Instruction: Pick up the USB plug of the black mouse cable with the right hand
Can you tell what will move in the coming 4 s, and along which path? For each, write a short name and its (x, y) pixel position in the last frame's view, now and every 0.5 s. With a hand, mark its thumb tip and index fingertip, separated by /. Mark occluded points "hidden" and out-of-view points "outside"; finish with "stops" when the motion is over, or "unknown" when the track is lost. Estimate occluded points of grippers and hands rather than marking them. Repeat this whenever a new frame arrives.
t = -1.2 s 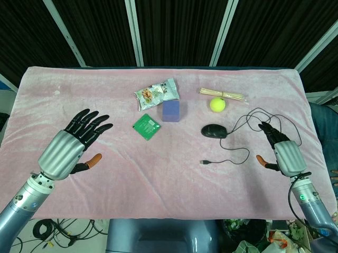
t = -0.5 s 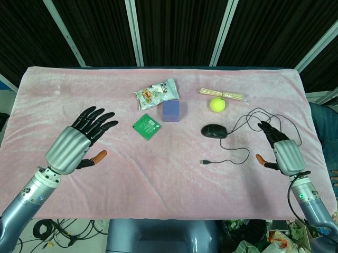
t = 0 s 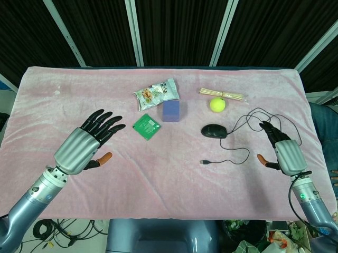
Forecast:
black USB plug: (205, 162) (205, 162) (205, 162) (205, 162) (205, 162) (205, 161) (204, 161) (204, 158) (216, 152)
left robot hand: (111, 153)/(125, 125) (76, 153)/(85, 122) (39, 157)/(42, 127) (31, 162)/(33, 134) stops
right robot hand: (258, 155)/(260, 124) (253, 165)/(252, 135) (231, 173)/(226, 150) (213, 169)/(210, 156) (208, 165)/(206, 157) (207, 164)/(206, 160) (207, 163)/(206, 160) (206, 161)/(206, 158) (218, 154)/(217, 150)

